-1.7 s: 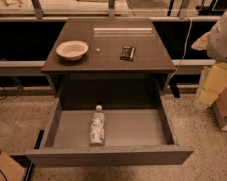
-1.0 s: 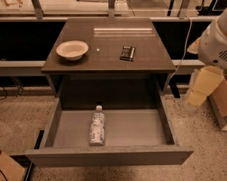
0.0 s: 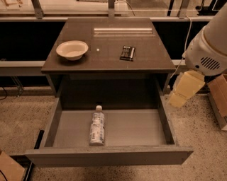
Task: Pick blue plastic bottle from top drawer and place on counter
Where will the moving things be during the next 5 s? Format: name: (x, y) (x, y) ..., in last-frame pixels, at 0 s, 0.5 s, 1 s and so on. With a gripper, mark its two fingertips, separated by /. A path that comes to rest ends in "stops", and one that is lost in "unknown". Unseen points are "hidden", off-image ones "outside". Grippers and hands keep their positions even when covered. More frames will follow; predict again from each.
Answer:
robot gripper with yellow fingers: (171, 108)/(183, 56) (144, 110)/(169, 65) (126, 109)/(157, 71) (115, 108)/(148, 76) (106, 110)/(139, 82) (99, 109)/(133, 85) (93, 109)/(127, 89) (88, 111)/(123, 94) (85, 115)/(118, 102) (80, 121)/(114, 113) (83, 123)/(113, 116)

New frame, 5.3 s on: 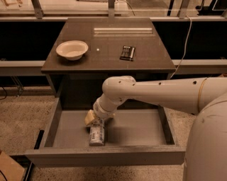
clear plastic bottle with blue label: (97, 127) (100, 127) (105, 119) (109, 103) (114, 79) (105, 50) (96, 21) (96, 24) (101, 35) (101, 40) (99, 42)
robot gripper with yellow fingers: (87, 125)/(113, 116) (89, 124)/(103, 118) (93, 115)/(106, 107) (96, 99)/(109, 90) (100, 75)/(111, 65) (92, 47)/(104, 38) (84, 19)/(96, 10) (85, 22)/(96, 15) (91, 32)/(102, 25) (91, 37)/(102, 30) (88, 39)/(100, 32)

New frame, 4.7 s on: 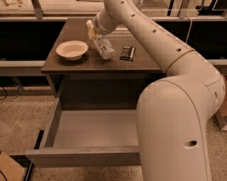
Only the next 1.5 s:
clear plastic bottle with blue label: (100, 41) (98, 42) (97, 46) (98, 50)
robot gripper with yellow fingers: (90, 38)/(101, 31) (87, 40)/(99, 32) (81, 40)/(103, 32) (75, 40)/(109, 31)

